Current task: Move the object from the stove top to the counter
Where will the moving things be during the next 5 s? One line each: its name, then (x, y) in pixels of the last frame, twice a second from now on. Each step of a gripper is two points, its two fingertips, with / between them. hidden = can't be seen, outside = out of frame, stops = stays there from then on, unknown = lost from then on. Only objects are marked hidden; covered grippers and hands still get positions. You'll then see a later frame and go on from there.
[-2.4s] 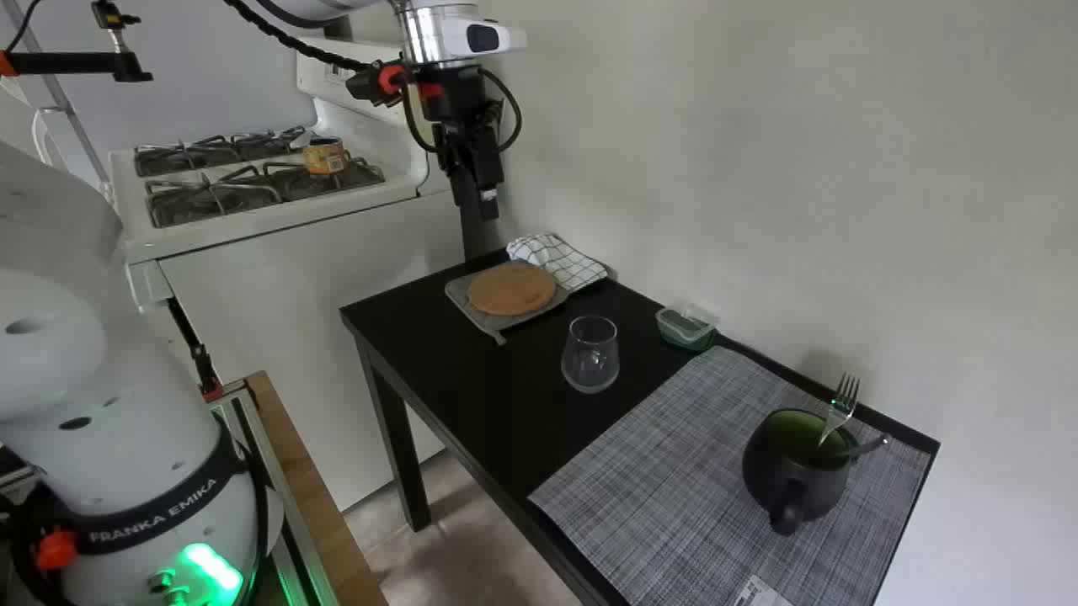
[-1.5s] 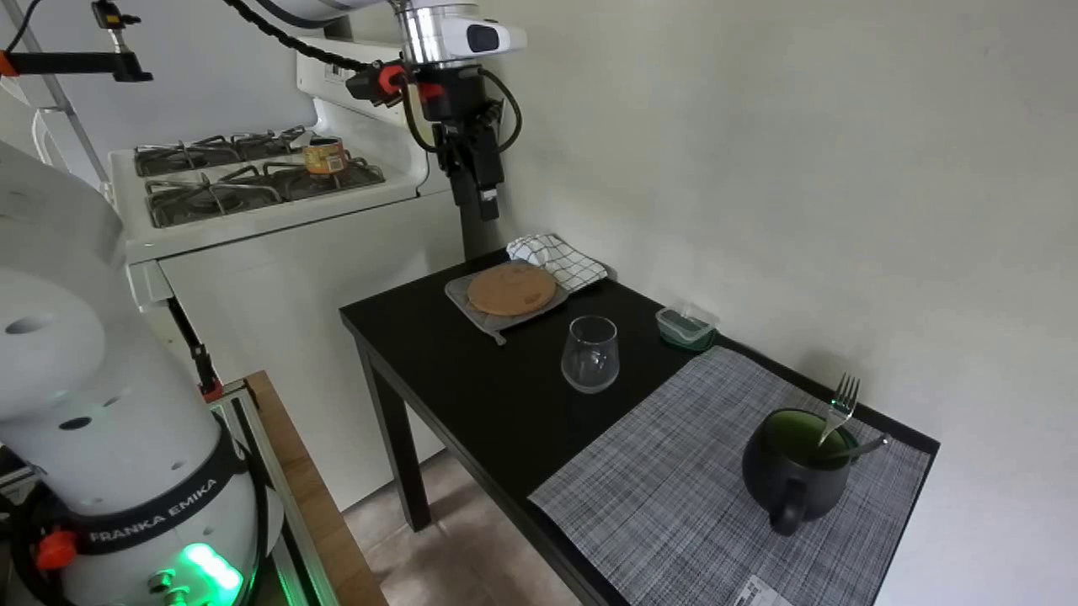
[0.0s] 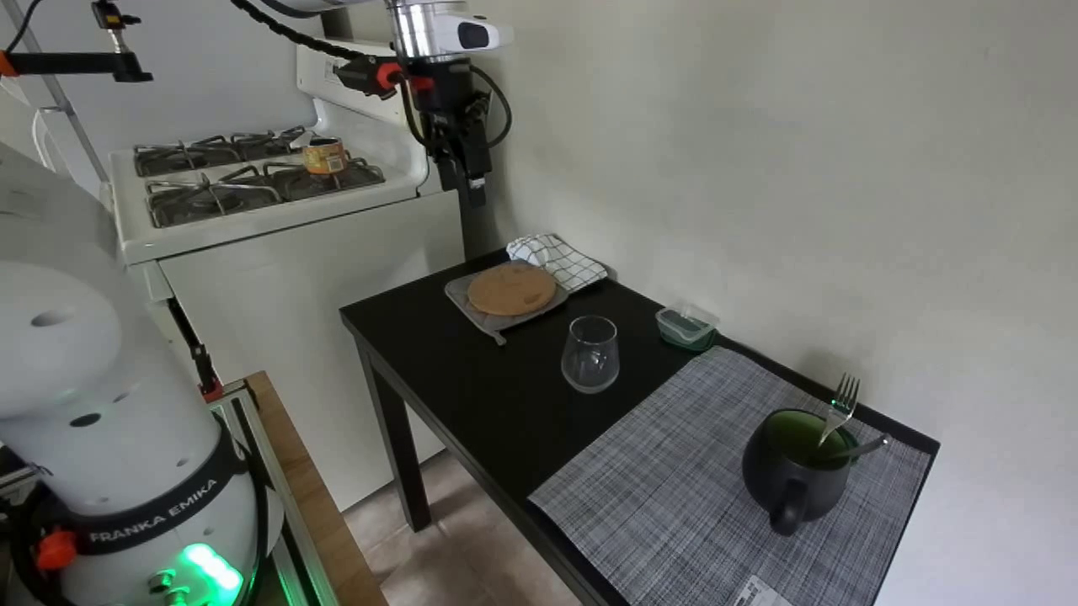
gripper: (479, 204)/(452, 190) (410, 135)/(377, 118) (381, 113)/(346, 96) (371, 112)/(339, 98) (328, 116)/(301, 107) (334, 120)/(305, 107) (335, 116)/(305, 103) (343, 130)/(314, 121) (357, 141)/(327, 133) (357, 148)/(340, 144) (351, 148)/(347, 147)

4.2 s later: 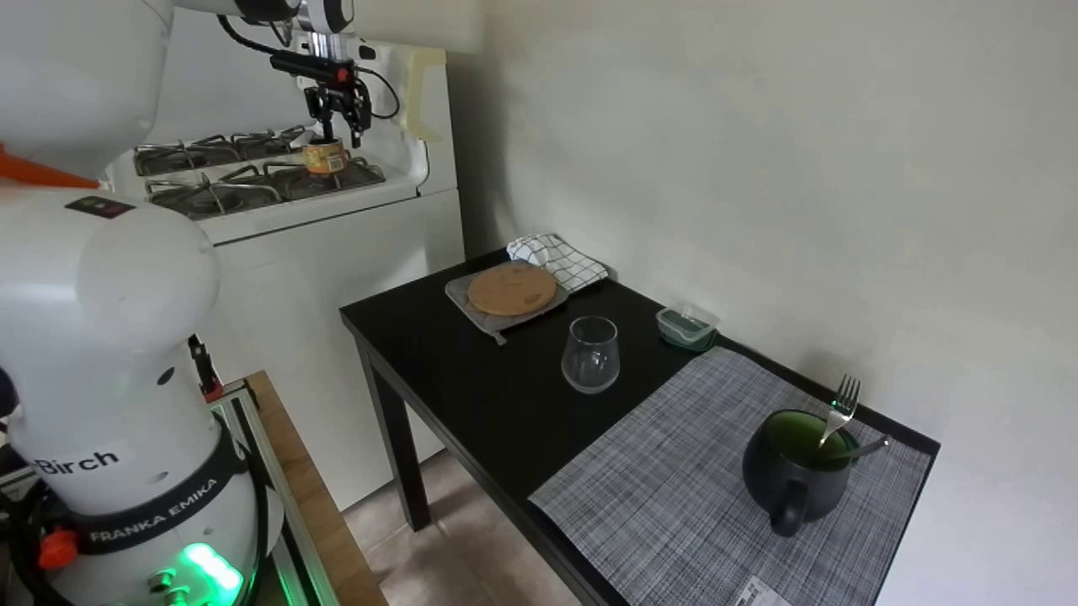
orange tin can: (325, 157) (327, 148) (329, 140) (333, 132) (379, 121) (418, 117) (435, 127) (469, 171) (501, 214) (529, 240) (558, 266)
gripper: (359, 145)/(333, 138) (355, 149)/(343, 146) (349, 146)/(345, 145) (352, 125)/(348, 124) (401, 112)/(397, 112) (437, 109)/(434, 109) (443, 111)/(440, 111) (492, 171)/(490, 171) (501, 198)/(499, 197) (526, 214)/(524, 211) (564, 265)/(563, 262)

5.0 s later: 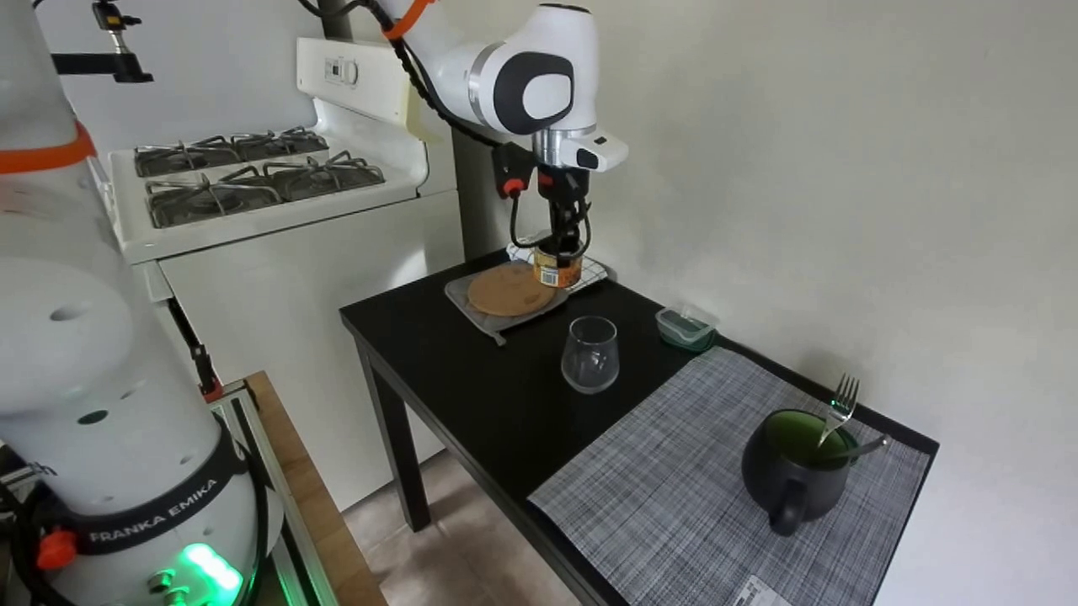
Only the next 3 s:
orange tin can: (558, 266) (558, 280) (558, 294) (565, 304) (582, 314) stops
gripper: (564, 265)/(563, 262) (572, 270)/(571, 267) (563, 297)/(562, 294) (571, 305)/(570, 302) (589, 317)/(588, 314) (594, 320)/(593, 314) (604, 287)/(593, 267)

